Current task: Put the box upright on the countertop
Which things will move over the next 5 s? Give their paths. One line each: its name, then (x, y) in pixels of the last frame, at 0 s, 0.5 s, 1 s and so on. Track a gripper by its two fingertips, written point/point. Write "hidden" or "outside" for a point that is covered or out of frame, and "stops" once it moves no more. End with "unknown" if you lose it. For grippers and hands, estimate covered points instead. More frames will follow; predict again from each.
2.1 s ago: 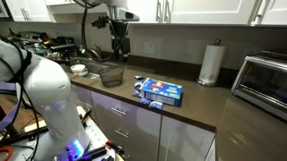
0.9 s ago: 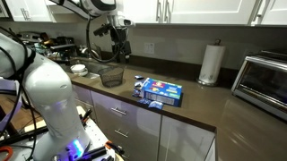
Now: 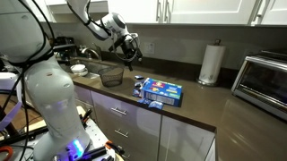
blue snack box: (161, 92) (161, 92) (161, 92) (161, 92) (161, 92) (164, 92) (167, 92) (170, 91) (171, 89) stops
gripper: (141, 65)/(132, 71) (140, 72)/(132, 78) (143, 76)/(137, 84) (147, 78)/(141, 86) (151, 76)/(146, 85) (156, 73)/(151, 83) (160, 73)/(155, 83) (165, 68)/(159, 79) (167, 63)/(161, 74) (168, 64)/(160, 75) (170, 63)/(162, 74)

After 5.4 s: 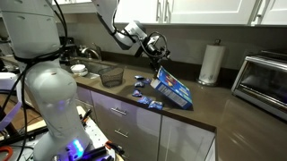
blue snack box: (173, 89) (175, 88) (178, 89) (180, 88) (181, 88) (182, 88) (183, 88) (183, 88) stops
gripper: (171, 62)/(162, 73) (175, 61)/(164, 71) (179, 62)/(167, 72) (182, 59)/(170, 69) (184, 58)/(172, 67) (187, 58)/(175, 68) (189, 60)/(177, 70) (189, 61)/(178, 70) (192, 61)/(180, 70) (192, 65)/(181, 72) (196, 65)/(184, 71)

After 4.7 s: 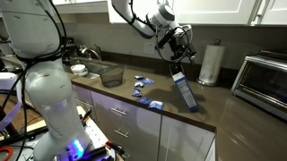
blue snack box: (185, 87) (186, 87) (187, 87) (188, 87) (190, 87) (191, 87) (191, 87) (191, 87) (196, 87) stops
gripper: (194, 65)/(182, 72) (197, 64)/(185, 71) (197, 64)/(185, 70) (199, 64)/(188, 69) (200, 63)/(190, 68) (202, 60)/(193, 66) (203, 55)/(194, 61) (203, 53)/(194, 59) (196, 47)/(187, 54) (178, 44)/(168, 50) (166, 44)/(155, 50)

